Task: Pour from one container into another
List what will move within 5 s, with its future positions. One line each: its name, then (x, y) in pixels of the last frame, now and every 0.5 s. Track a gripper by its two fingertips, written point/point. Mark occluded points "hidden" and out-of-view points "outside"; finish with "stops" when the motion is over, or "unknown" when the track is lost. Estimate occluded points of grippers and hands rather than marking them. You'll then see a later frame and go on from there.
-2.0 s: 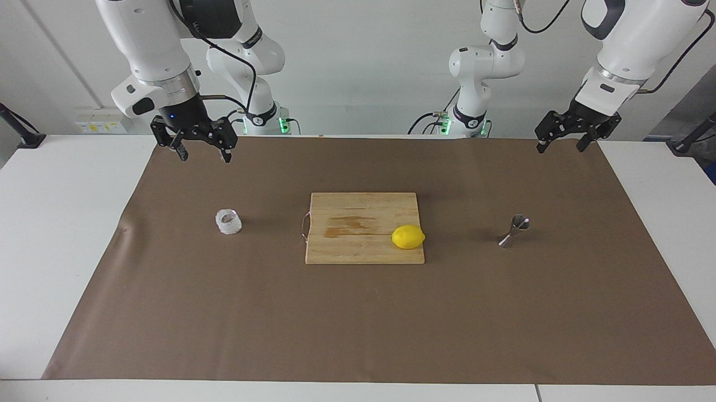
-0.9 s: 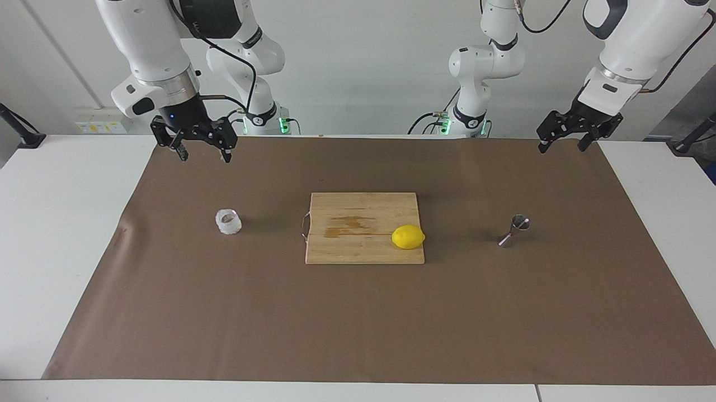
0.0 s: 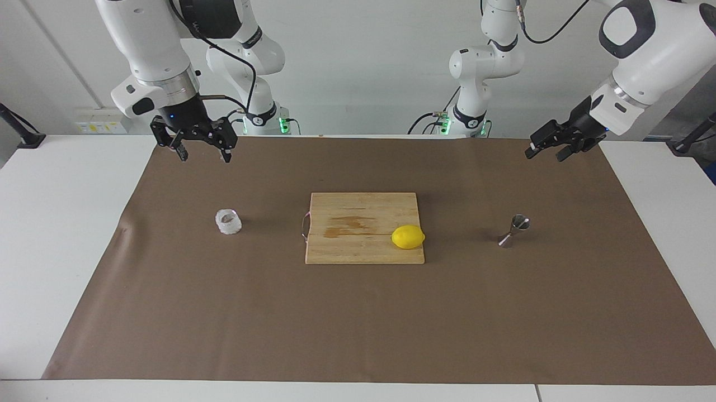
robot's left gripper: (529, 156)/(558, 158) (520, 180)/(536, 176) (519, 195)/(526, 179) (532, 206)/(531, 187) (538, 218)/(532, 197) (535, 223)/(529, 201) (528, 231)/(522, 204) (528, 237)/(522, 209) (524, 239)/(517, 210) stops

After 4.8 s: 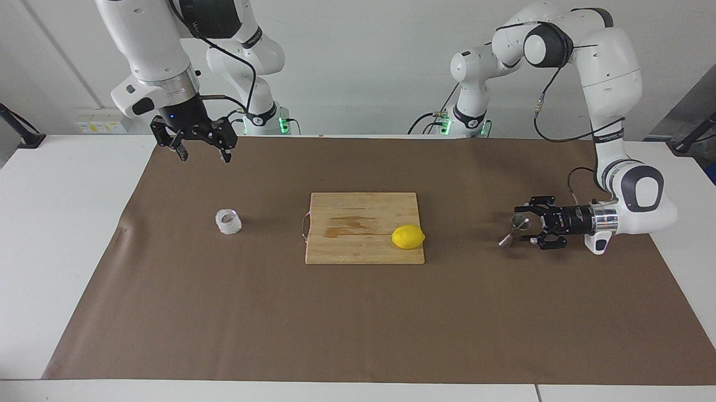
metal jigger: (514, 231) (514, 231) (509, 230) (486, 220) (456, 210) (404, 208) (359, 210) (335, 214) (327, 211) (328, 212) (335, 216)
robot's left gripper: (522, 238)/(516, 211) (517, 232)/(514, 217) (513, 232)/(510, 217) (493, 221)/(492, 206) (460, 206)/(462, 191) (400, 200)/(403, 185) (351, 212)/(353, 197) (331, 218)/(332, 203) (322, 214)/(324, 199) (323, 214)/(324, 199) (329, 216)/(330, 202)

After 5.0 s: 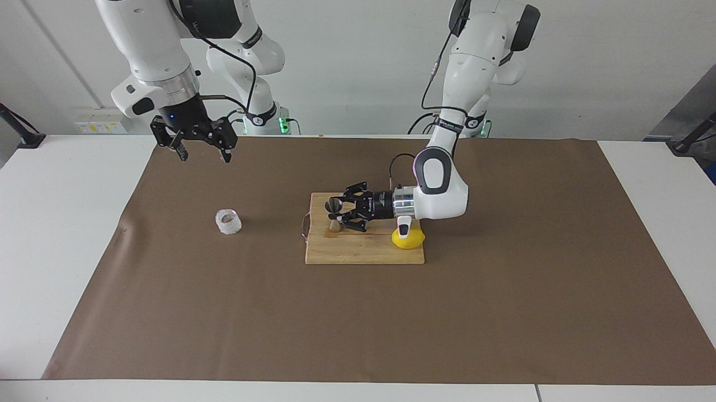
robot's left gripper: (329, 217)/(330, 202) (328, 216)/(329, 201) (328, 216)/(330, 201) (329, 219)/(332, 198) (332, 222)/(334, 195) (332, 222)/(335, 195) (339, 225)/(343, 199) (357, 227)/(364, 203) (394, 237)/(401, 217) (424, 237)/(441, 224) (465, 230)/(493, 225)
robot's right gripper: (187, 158)/(227, 159) (187, 158)/(227, 159) (187, 158)/(227, 159) (187, 158)/(227, 159) (187, 158)/(227, 159) (187, 158)/(227, 159) (187, 158)/(227, 159) (186, 158)/(227, 159) (187, 162)/(227, 160) (184, 180)/(221, 165) (194, 201)/(220, 176)

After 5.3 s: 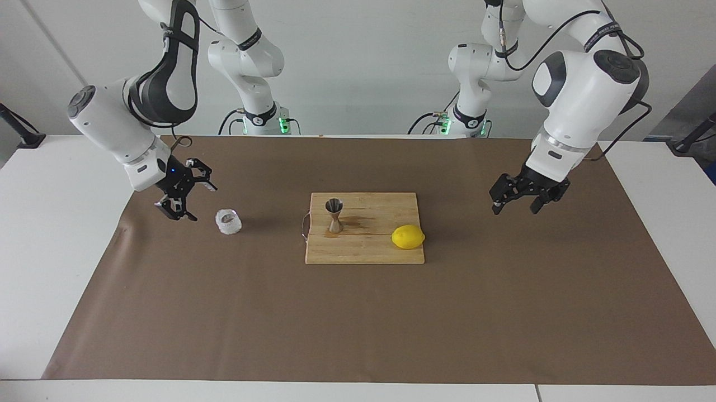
small clear glass cup: (228, 221) (228, 221) (228, 221) (228, 221) (229, 222) (233, 223) (246, 222) (267, 219) (290, 214) (303, 208) (308, 206)
robot's left gripper: (497, 211)/(532, 211) (529, 181)/(567, 181) (543, 172)/(580, 171) (534, 164)/(570, 162) (538, 156)/(575, 155) stops
robot's right gripper: (196, 218)/(215, 191) (207, 230)/(219, 203) (216, 229)/(227, 204) (221, 232)/(231, 207) (223, 231)/(232, 211) (229, 229)/(235, 216) (242, 230)/(247, 216) (263, 227)/(270, 213) (286, 221)/(293, 207) (301, 215)/(307, 200) (308, 212)/(310, 199)

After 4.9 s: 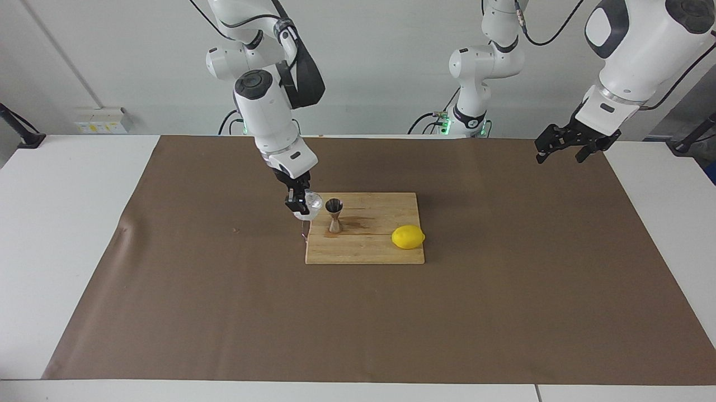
robot's right gripper: (306, 213)/(308, 199) (309, 212)/(310, 199) (313, 210)/(312, 198) (317, 209)/(314, 198) (316, 210)/(314, 199) (317, 212)/(313, 201) (322, 212)/(318, 201) (323, 213)/(317, 203) (322, 210)/(317, 200) (318, 208)/(316, 198) (314, 210)/(314, 199)

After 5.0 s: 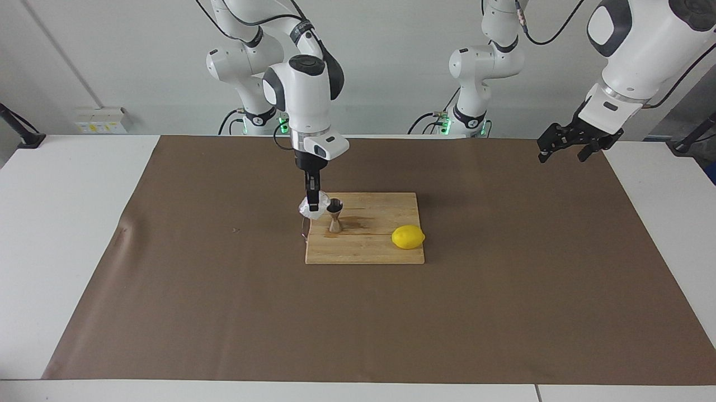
small clear glass cup: (314, 205) (311, 205) (269, 213) (254, 213) (238, 220) stops
robot's right gripper: (314, 210)/(314, 198) (297, 215)/(299, 202) (264, 220)/(268, 206) (237, 222)/(241, 209) (234, 227)/(238, 214) (233, 232)/(238, 210) (228, 232)/(235, 206) (215, 222)/(230, 195) (200, 196)/(231, 172) (176, 183)/(217, 173) (196, 172)/(235, 172)

